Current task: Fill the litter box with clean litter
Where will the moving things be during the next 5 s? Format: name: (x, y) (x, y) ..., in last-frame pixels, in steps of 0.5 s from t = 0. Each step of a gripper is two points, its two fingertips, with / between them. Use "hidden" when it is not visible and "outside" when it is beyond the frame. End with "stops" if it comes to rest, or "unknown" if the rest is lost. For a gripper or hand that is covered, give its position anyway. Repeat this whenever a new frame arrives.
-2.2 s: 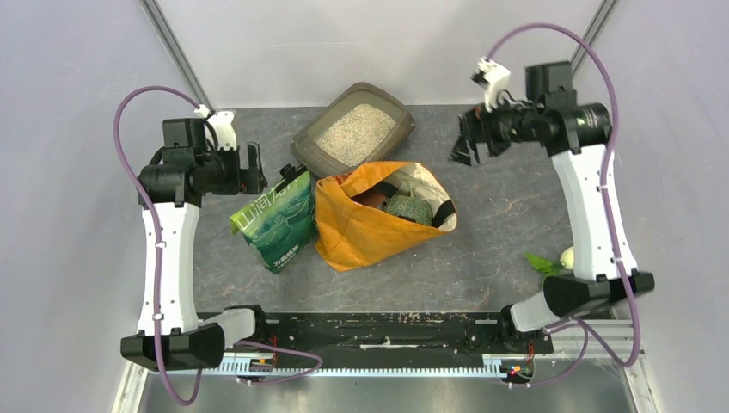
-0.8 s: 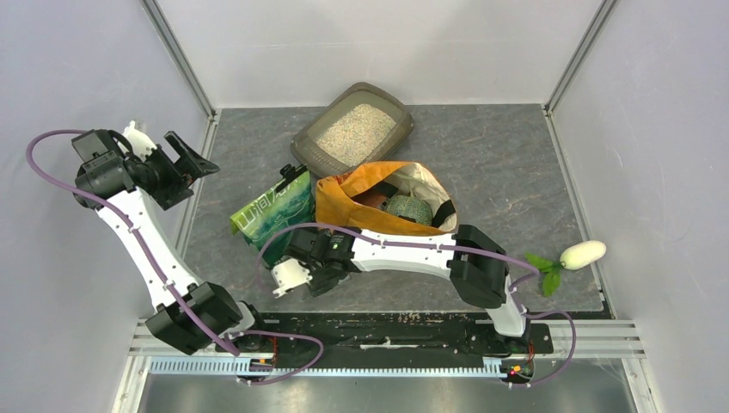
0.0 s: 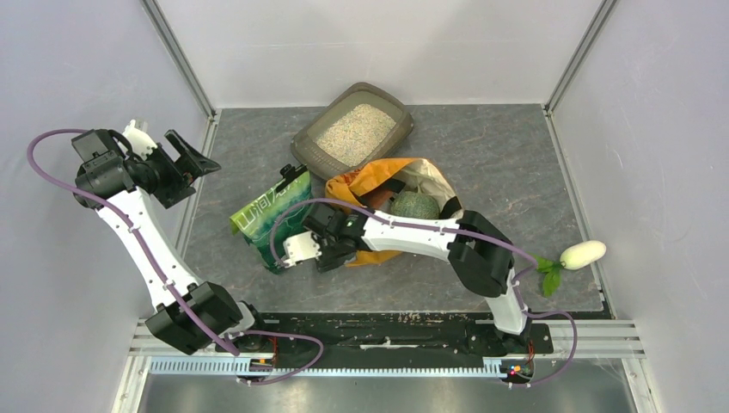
orange tote bag: (392, 210) (447, 185) (506, 162) (527, 151) (526, 151) (525, 151) (524, 152) (528, 149) stops
grey-brown litter box: (352, 135) (352, 135) (352, 135) (352, 135) (354, 135) (355, 135) (359, 135) (365, 134) stops
robot's left gripper: (195, 187)/(217, 165) (200, 185)/(220, 164) (215, 182)/(240, 169) (234, 141)/(263, 138) (236, 115)/(264, 116) (270, 128)/(292, 135) (285, 134)/(303, 143) (288, 132)/(310, 142) (255, 127)/(283, 135) (257, 149)/(285, 156) (258, 148)/(285, 156)
robot's right gripper: (344, 250)/(334, 222) (397, 234)/(392, 205) (449, 212)/(448, 184) (478, 203)/(482, 176) (428, 160)/(443, 137) (419, 167)/(439, 150) (413, 150)/(437, 139) (389, 131)/(402, 124) (378, 152)/(385, 143) (362, 149)/(373, 137) (358, 161)/(371, 150)

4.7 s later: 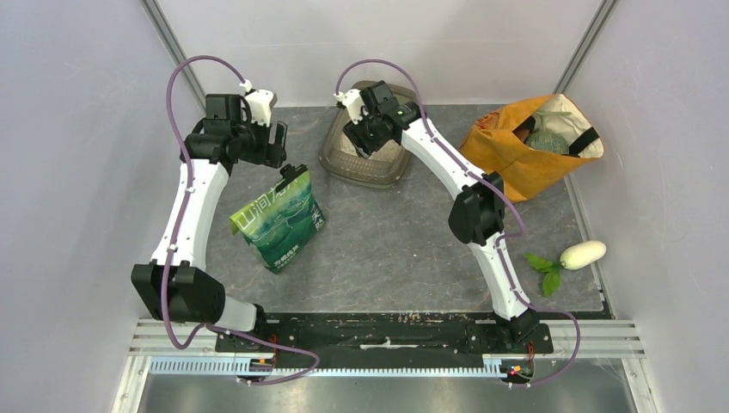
grey-brown litter box: (368, 133) (368, 133) (373, 140) (390, 166) (406, 197) (413, 210) stops
green litter bag: (279, 221) (279, 221) (279, 221) (279, 221) (279, 221) (280, 221) (274, 202) (255, 145) (287, 227) (300, 234) (301, 235)
black binder clip: (290, 176) (290, 176) (290, 176) (290, 176) (290, 176) (290, 176) (283, 153) (259, 98) (310, 189) (323, 206) (324, 202)
robot's left gripper: (258, 148)/(285, 156) (258, 149)/(285, 156) (258, 148)/(285, 156) (258, 151)/(286, 158) (241, 181)/(271, 187) (256, 204)/(276, 210) (267, 183)/(267, 183) (253, 136)/(253, 136) (281, 214)/(281, 214) (291, 217)/(291, 217) (286, 205)/(287, 214)
robot's right gripper: (359, 154)/(371, 142) (364, 166)/(378, 159) (373, 173)/(384, 169) (397, 206)/(405, 199) (422, 246)/(428, 238) (419, 246)/(432, 232) (412, 231)/(426, 216) (406, 225)/(421, 211) (384, 198)/(397, 185) (346, 201)/(355, 186) (333, 212)/(334, 186)

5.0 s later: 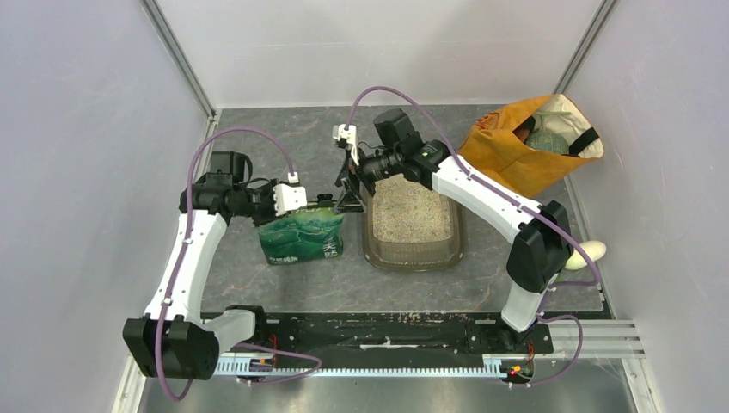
green litter bag: (301, 235) (301, 235) (301, 235) (301, 233) (301, 230) (301, 229) (300, 229) (300, 229) (300, 229) (297, 219) (299, 217)
black binder clip: (323, 202) (326, 204) (325, 204) (326, 193) (328, 179) (329, 175) (330, 178) stops
robot's left gripper: (287, 205)/(288, 214) (278, 205)/(280, 214) (278, 207)/(279, 213) (278, 209)/(278, 212) (271, 198)/(278, 221) (251, 169)/(272, 189) (234, 168)/(258, 176) (241, 192)/(262, 182) (253, 210)/(269, 192) (262, 189)/(271, 176) (270, 183)/(270, 183)
robot's right gripper: (333, 211)/(335, 186) (325, 214)/(325, 200) (324, 201)/(324, 200) (325, 173)/(325, 173) (328, 152)/(328, 152) (328, 170)/(331, 167) (318, 177)/(333, 163) (318, 176)/(332, 165) (325, 199)/(340, 194) (328, 204)/(343, 198) (321, 199)/(332, 194)

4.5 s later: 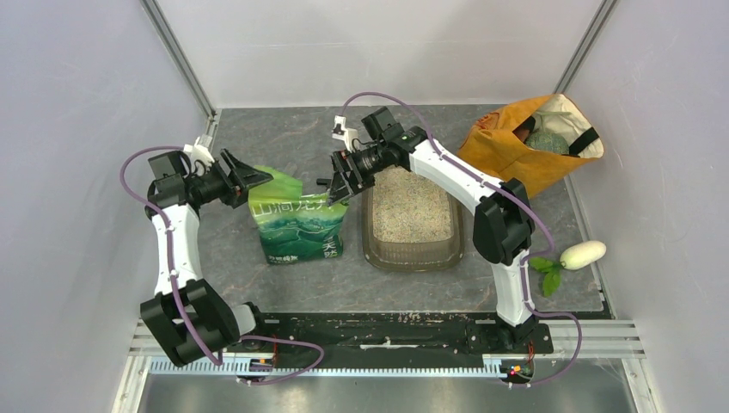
green litter bag: (297, 219) (299, 217) (300, 215) (308, 217) (310, 219) (310, 219) (309, 221) (310, 222) (314, 224) (314, 230) (311, 232)
robot's left gripper: (262, 189)/(271, 176) (270, 183)/(270, 183) (269, 182)/(269, 182) (265, 182)/(272, 190) (273, 182)/(282, 200) (284, 184)/(286, 195) (287, 195)/(287, 195) (287, 184)/(287, 184) (290, 210)/(290, 210) (294, 231)/(294, 231) (289, 246)/(289, 246)
robot's right gripper: (328, 204)/(343, 198) (321, 199)/(332, 194) (314, 210)/(317, 207) (321, 195)/(321, 195) (321, 203)/(321, 203) (321, 202)/(321, 202) (327, 207)/(328, 201) (332, 198)/(333, 196) (333, 190)/(333, 190) (329, 205)/(334, 201) (338, 212)/(348, 195)

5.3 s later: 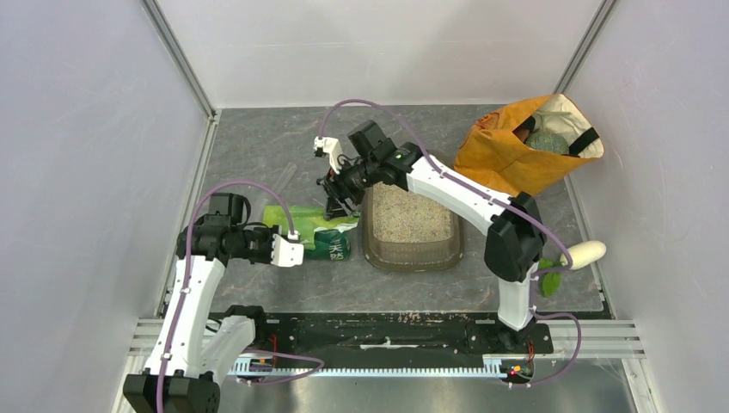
robot's left gripper: (288, 246)/(288, 246) (285, 230)/(285, 230) (283, 204)/(283, 204) (283, 202)/(283, 202) (282, 199)/(282, 199) (282, 201)/(282, 201) (282, 201)/(282, 201) (282, 201)/(282, 201) (284, 200)/(284, 200) (288, 195)/(288, 195) (290, 189)/(290, 189)
robot's right gripper: (326, 217)/(333, 202) (328, 211)/(328, 211) (330, 191)/(338, 176) (341, 186)/(345, 180) (346, 201)/(348, 197) (341, 204)/(343, 200) (338, 204)/(339, 203) (340, 211)/(341, 209) (339, 188)/(339, 188) (340, 193)/(340, 193) (335, 199)/(346, 189)

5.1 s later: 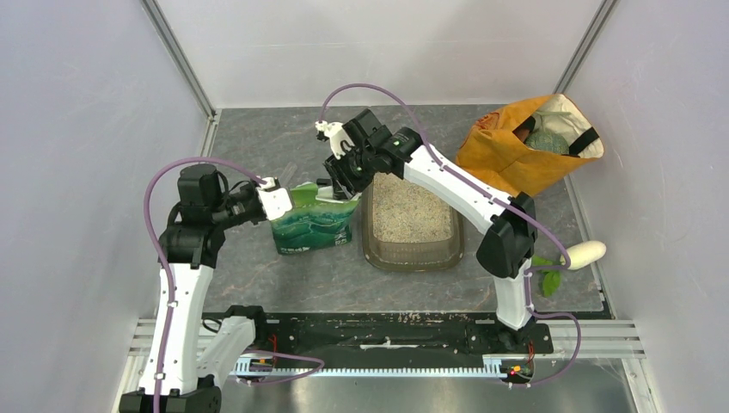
green litter bag: (313, 219) (311, 213) (311, 213) (310, 214) (308, 214) (308, 212) (312, 204) (311, 208) (311, 208) (311, 206) (307, 199)
robot's left gripper: (290, 189)/(290, 189) (288, 181)/(288, 183) (293, 170)/(299, 190) (323, 189)/(321, 203) (322, 192)/(319, 205) (320, 196)/(320, 196) (326, 199)/(326, 199) (333, 214)/(333, 214) (336, 210)/(335, 217) (290, 161)/(305, 188) (221, 148)/(251, 154)
robot's right gripper: (336, 199)/(344, 190) (333, 193)/(333, 193) (331, 197)/(331, 197) (332, 196)/(332, 196) (332, 196)/(332, 196) (332, 188)/(332, 188) (331, 174)/(331, 174) (328, 180)/(328, 180) (326, 181)/(326, 181) (321, 182)/(334, 185) (327, 175)/(346, 178)

